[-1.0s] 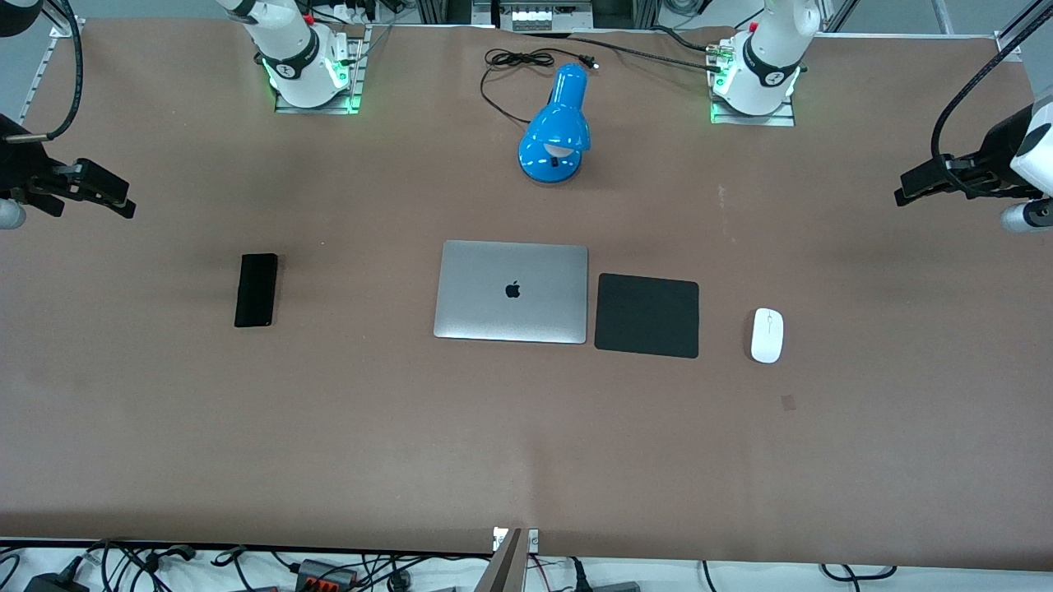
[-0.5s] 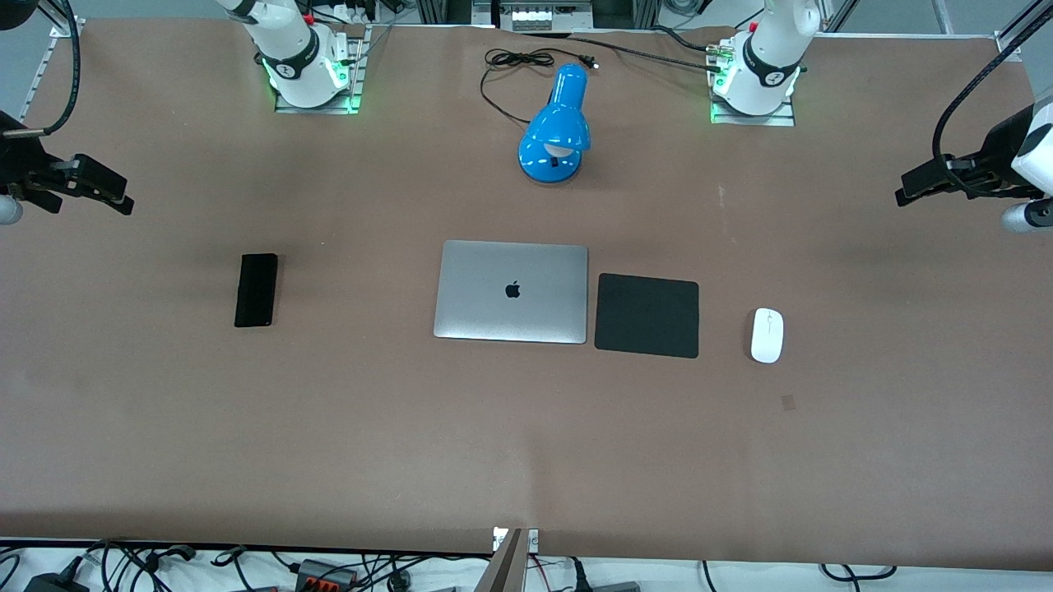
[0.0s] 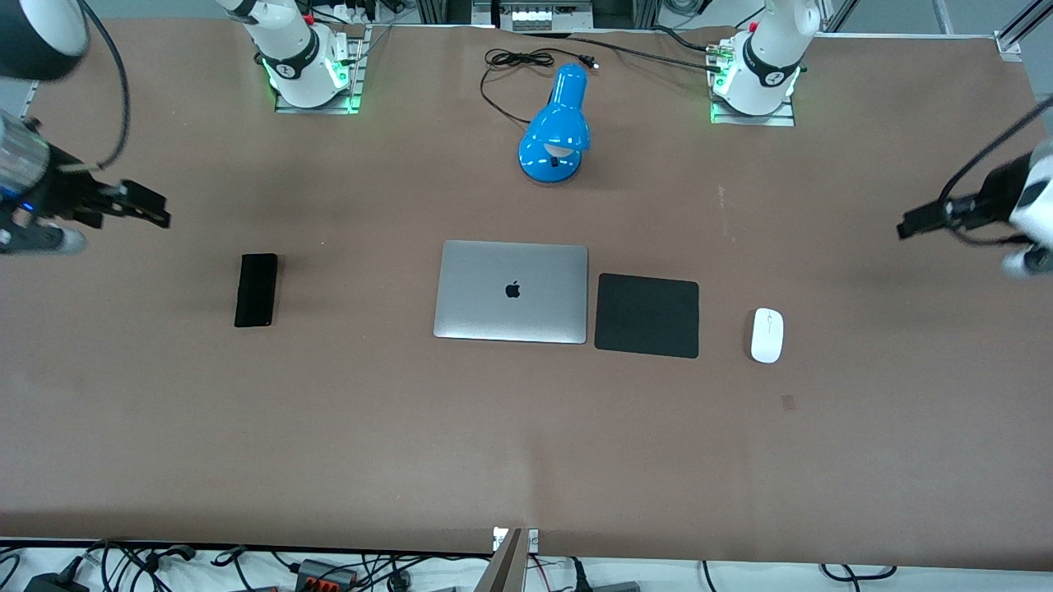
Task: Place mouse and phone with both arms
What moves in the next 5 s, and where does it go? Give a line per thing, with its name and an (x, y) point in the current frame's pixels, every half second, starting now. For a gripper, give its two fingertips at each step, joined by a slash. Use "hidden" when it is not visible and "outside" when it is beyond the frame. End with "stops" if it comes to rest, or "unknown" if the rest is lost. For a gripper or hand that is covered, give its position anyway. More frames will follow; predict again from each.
black smartphone: (257, 289) (257, 289) (257, 289) (257, 289) (257, 289) (257, 289) (257, 289) (254, 291) (247, 291) (260, 292) (302, 293)
white computer mouse: (767, 335) (767, 335) (767, 335) (767, 335) (767, 335) (767, 335) (765, 335) (715, 329) hidden hidden hidden
robot's left gripper: (899, 235)/(959, 227) (808, 334)/(857, 329) (759, 339)/(802, 337) (744, 335)/(788, 336) (746, 334)/(789, 336) (745, 334)/(787, 335) (751, 335)/(780, 336) (725, 335)/(754, 336) (652, 318)/(681, 319) (643, 312)/(671, 313) (641, 311)/(670, 312)
robot's right gripper: (108, 227)/(169, 226) (161, 274)/(214, 273) (206, 282)/(251, 282) (225, 280)/(267, 280) (235, 284)/(275, 285) (237, 285)/(277, 285) (238, 286)/(278, 286) (241, 287)/(275, 287) (234, 287)/(268, 288) (238, 289)/(274, 289) (288, 286)/(324, 289)

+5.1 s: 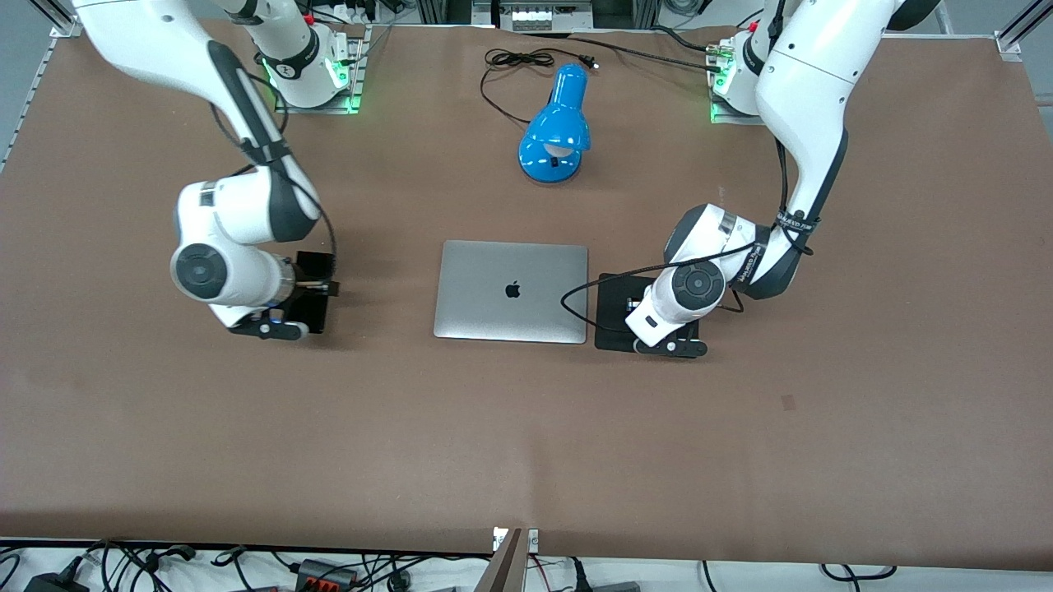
black smartphone: (311, 293) (385, 290) (400, 289) stops
robot's left gripper: (639, 311)/(671, 312) (643, 307)/(689, 307) (752, 320)/(803, 314) (860, 281)/(919, 271) (885, 237)/(949, 233) (900, 213)/(966, 208) (903, 205)/(970, 201) (909, 202)/(976, 198) (904, 190)/(971, 187) stops
robot's right gripper: (297, 286)/(333, 290) (378, 280)/(413, 288) (386, 281)/(420, 288) (386, 281)/(420, 288) (376, 286)/(418, 296) (302, 294)/(354, 300) (223, 279)/(283, 286) (156, 284)/(220, 290) (48, 282)/(115, 289) (58, 270)/(125, 272) (72, 224)/(137, 226)

